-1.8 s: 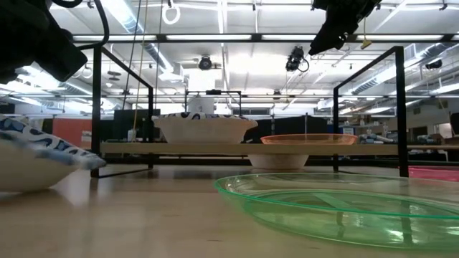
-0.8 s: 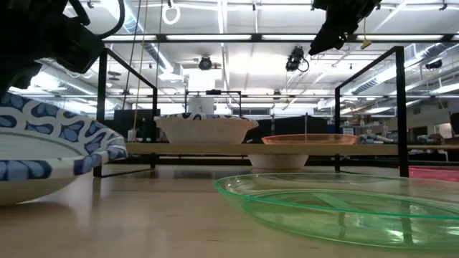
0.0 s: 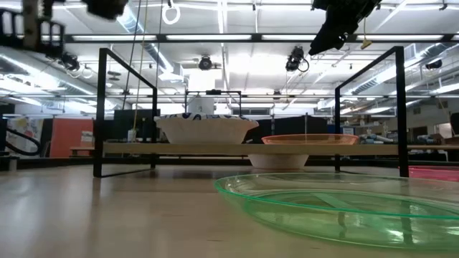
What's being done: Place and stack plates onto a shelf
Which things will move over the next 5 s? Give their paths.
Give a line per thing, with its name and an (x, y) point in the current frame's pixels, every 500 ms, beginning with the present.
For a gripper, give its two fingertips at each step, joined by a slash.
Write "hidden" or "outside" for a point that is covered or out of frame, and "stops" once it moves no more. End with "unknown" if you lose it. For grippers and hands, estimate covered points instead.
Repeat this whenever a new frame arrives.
white bowl with blue patterned rim: hidden hidden (224, 1) (237, 11) (226, 7) (212, 41) (212, 83) (210, 106) (207, 111) (207, 113) (205, 124)
robot's left gripper: outside outside (214, 1)/outside (210, 37)/(211, 36) (200, 23)/(200, 22) (184, 46)/(184, 46) (190, 83)/(190, 83) (186, 97)/(187, 96) (184, 100)/(186, 98) (184, 101)/(185, 99) (180, 106)/(187, 99)

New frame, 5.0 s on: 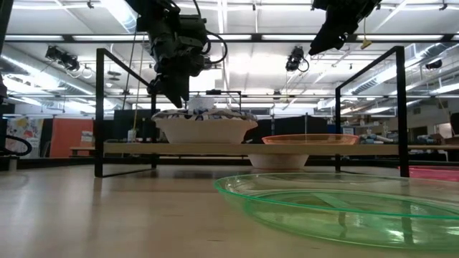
robot's left gripper: (180, 106)/(187, 99) (184, 105)/(192, 97) (188, 74)/(194, 64) (191, 50)/(194, 38) stops
robot's right gripper: (311, 47)/(309, 54) (311, 47)/(310, 54) (328, 49)/(325, 56) (374, 56)/(371, 64) (405, 85)/(401, 93) (420, 122)/(416, 129) (422, 138)/(424, 143) (418, 161)/(422, 165) (426, 167)/(429, 170) (428, 170)/(431, 172) (433, 172)/(434, 173)

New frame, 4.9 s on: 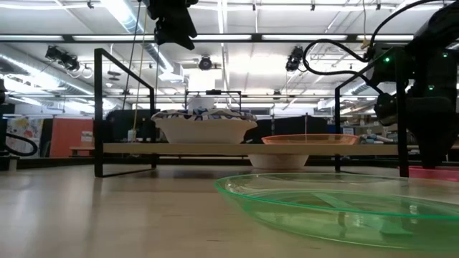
pink translucent plate: (445, 174) (439, 173) (433, 169) (425, 152) (420, 122) (409, 89) (385, 66) (349, 37) (315, 32) (292, 59) (297, 82)
robot's right gripper: (432, 172)/(434, 174) (434, 173)/(434, 173) (426, 163)/(426, 163) (425, 137)/(426, 137) (414, 106)/(414, 106) (402, 75)/(403, 75) (388, 50)/(389, 50) (372, 30)/(372, 31) (316, 19)/(316, 20) (292, 54)/(292, 54) (290, 74)/(290, 75)

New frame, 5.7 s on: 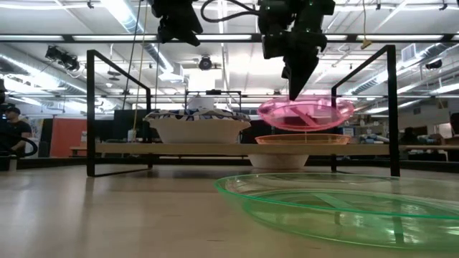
pink translucent plate: (306, 114) (304, 116) (305, 117) (308, 123) (306, 127) (307, 137) stops
robot's right gripper: (293, 99)/(293, 99) (292, 103)/(292, 103) (292, 107)/(292, 107) (298, 114)/(298, 115) (293, 114)/(293, 115) (291, 113)/(291, 115) (292, 112)/(290, 116) (292, 116)/(291, 118) (284, 119)/(287, 121) (290, 127)/(295, 129) (293, 153)/(298, 153)

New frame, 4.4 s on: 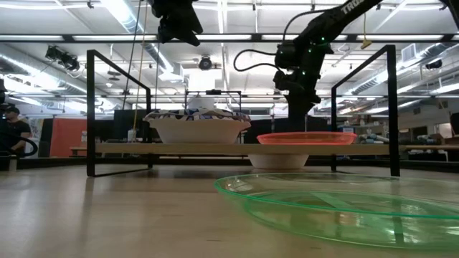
white bowl with blue patterned rim: (278, 157) (278, 157) (278, 157) (279, 157) (280, 157) (278, 156) (276, 154) (274, 153) (265, 137) (252, 114) (231, 91)
robot's left gripper: (198, 44)/(201, 32) (198, 44)/(201, 32) (198, 44)/(201, 32) (198, 44)/(201, 32) (198, 44)/(201, 32) (196, 38)/(198, 25) outside outside outside outside outside
robot's right gripper: (290, 123)/(294, 124) (292, 149)/(297, 150) (292, 153)/(297, 153) (296, 156)/(300, 157) (298, 157)/(299, 157) (298, 157)/(299, 157) (299, 157)/(299, 157) (295, 149)/(295, 149) (285, 132)/(286, 132) (273, 109)/(273, 109) (249, 89)/(249, 89)

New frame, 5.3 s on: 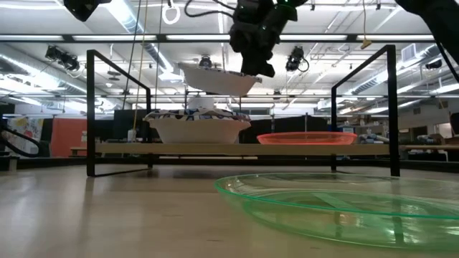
white bowl with blue patterned rim: (219, 80) (209, 66) (206, 72) (205, 88) (203, 97) (201, 107) (199, 116) (199, 120) stops
robot's right gripper: (241, 82)/(241, 83) (232, 72)/(232, 73) (226, 74)/(227, 74) (223, 89)/(224, 89) (225, 101)/(225, 101) (224, 101)/(225, 102) (223, 99)/(226, 104) (218, 96)/(223, 103) (216, 98)/(222, 102) (216, 107)/(222, 110) (216, 109)/(221, 112)

